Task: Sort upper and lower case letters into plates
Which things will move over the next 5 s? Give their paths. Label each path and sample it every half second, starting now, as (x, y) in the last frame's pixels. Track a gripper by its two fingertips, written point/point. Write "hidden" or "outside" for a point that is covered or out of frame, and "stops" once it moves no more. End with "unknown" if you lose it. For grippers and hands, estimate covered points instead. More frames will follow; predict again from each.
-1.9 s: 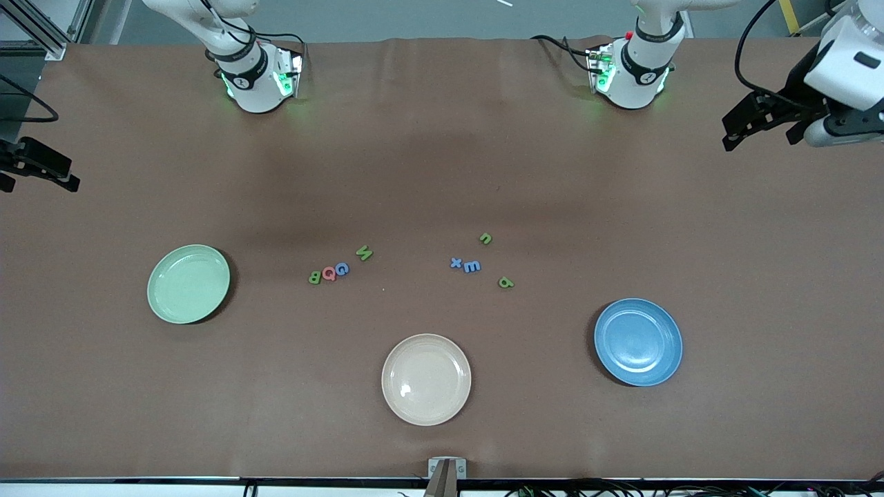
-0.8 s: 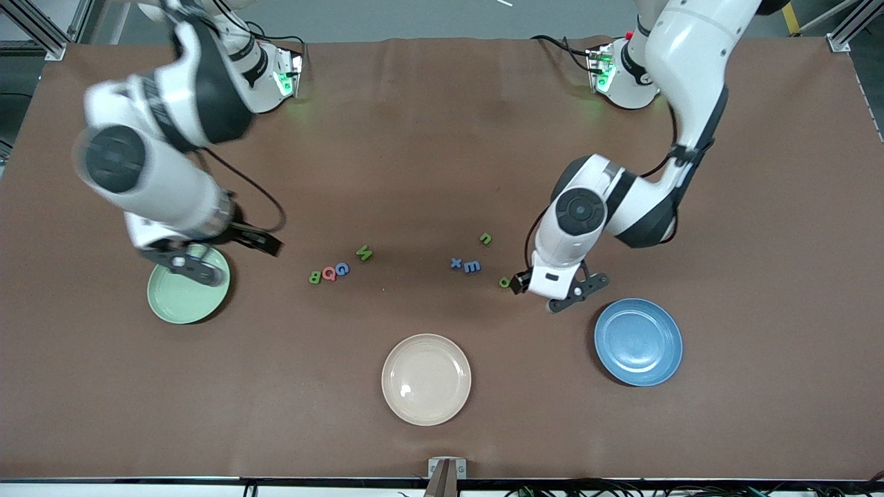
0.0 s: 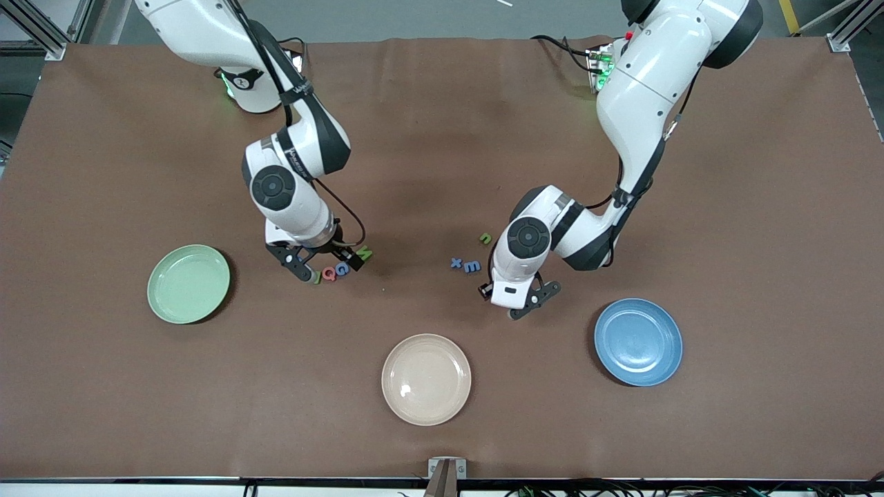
green letter N: (363, 253) hidden hidden hidden hidden hidden hidden hidden hidden (207, 280) (207, 280)
robot's left gripper: (491, 294)/(512, 279) (495, 289)/(506, 282) (532, 305)/(541, 299) (617, 327)/(626, 320) (604, 329)/(630, 313) (493, 290)/(524, 271) (462, 278)/(492, 261) (460, 274)/(484, 260) (468, 272)/(481, 264) (538, 308)/(551, 297) (629, 323)/(643, 313)
robot's right gripper: (331, 242)/(357, 264) (343, 239)/(368, 259) (352, 246)/(372, 263) (361, 250)/(373, 259) (364, 251)/(373, 258) (266, 257)/(279, 262) (189, 276)/(201, 278) (199, 278)/(211, 280) (190, 278)/(219, 281) (256, 259)/(286, 280) (308, 262)/(331, 289)

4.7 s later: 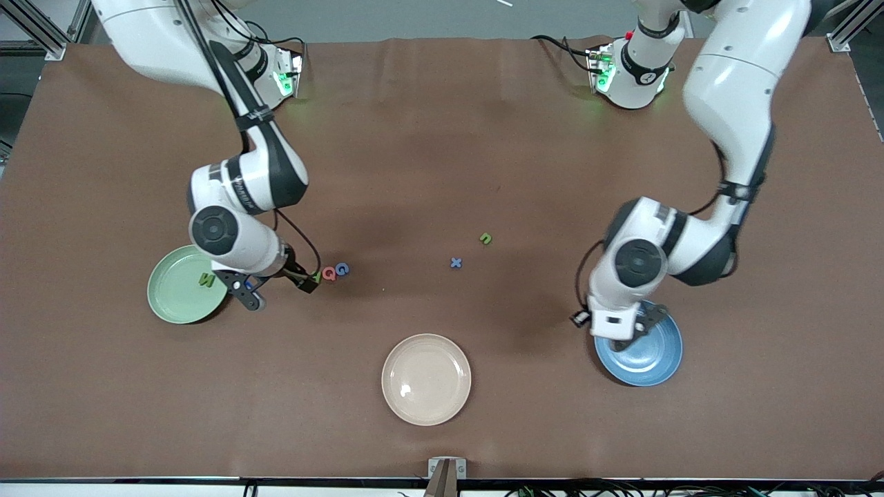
blue letter G: (341, 269) (341, 269) (341, 269) hidden hidden hidden hidden (180, 289) (186, 290) stops
robot's left gripper: (589, 318)/(602, 307) (638, 325)/(659, 311) (560, 307)/(589, 284) (476, 261)/(498, 239) (475, 249)/(493, 230) (477, 245)/(491, 230) (480, 243)/(487, 236) (510, 285)/(517, 278) (624, 324)/(632, 318) (625, 327)/(634, 321) (585, 331)/(612, 311)
robot's right gripper: (288, 256)/(313, 283) (318, 266)/(339, 293) (332, 263)/(349, 285) (334, 263)/(347, 280) (339, 265)/(348, 276) (343, 264)/(351, 273) (249, 273)/(260, 282) (182, 286)/(193, 291) (179, 289)/(191, 294) (193, 282)/(224, 298) (282, 269)/(307, 295)

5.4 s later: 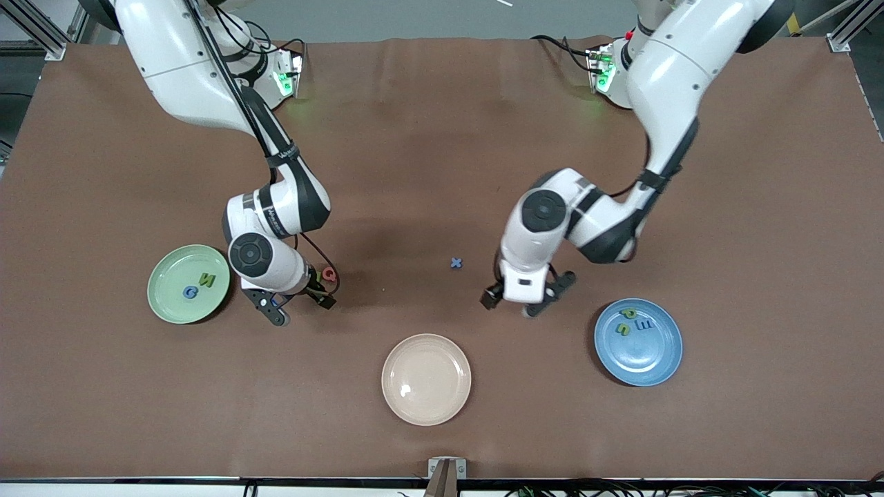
blue letter x: (456, 262) hidden hidden hidden hidden hidden hidden hidden hidden hidden (637, 338)
robot's left gripper: (492, 304)/(520, 280) (452, 288)/(475, 262) (449, 281)/(466, 256) (450, 278)/(464, 256) (451, 274)/(461, 259) (463, 284)/(468, 277) (538, 328)/(545, 321) (621, 342)/(629, 336) (624, 343)/(647, 327) (650, 341)/(690, 322) (692, 279)/(744, 265)
robot's right gripper: (304, 274)/(329, 299) (314, 272)/(334, 291) (317, 268)/(336, 288) (325, 270)/(339, 284) (326, 271)/(337, 282) (289, 270)/(302, 281) (177, 282)/(193, 287) (177, 277)/(192, 280) (180, 274)/(201, 277) (202, 274)/(239, 279) (269, 283)/(305, 288)

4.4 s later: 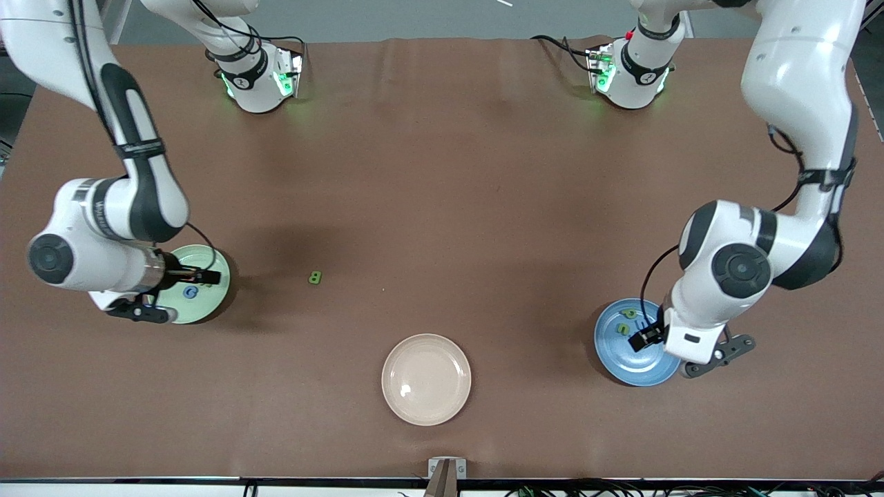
green letter B: (315, 277) (315, 277) hidden hidden hidden hidden (203, 286) (210, 289) stops
robot's left gripper: (642, 345)/(679, 326) (679, 296)/(728, 281) (730, 218)/(787, 209) (744, 182)/(802, 176) (737, 187)/(793, 181) (736, 186)/(793, 181) (737, 180)/(795, 175) (741, 178)/(800, 174) (738, 178)/(797, 174) (735, 169)/(794, 165) (734, 163)/(794, 159)
robot's right gripper: (184, 273)/(220, 278) (259, 280)/(295, 286) (288, 284)/(320, 288) (306, 279)/(327, 281) (311, 280)/(321, 281) (274, 281)/(284, 282) (195, 288)/(206, 287) (195, 292)/(213, 290) (137, 250)/(176, 248) (46, 183)/(99, 187) (25, 186)/(80, 191)

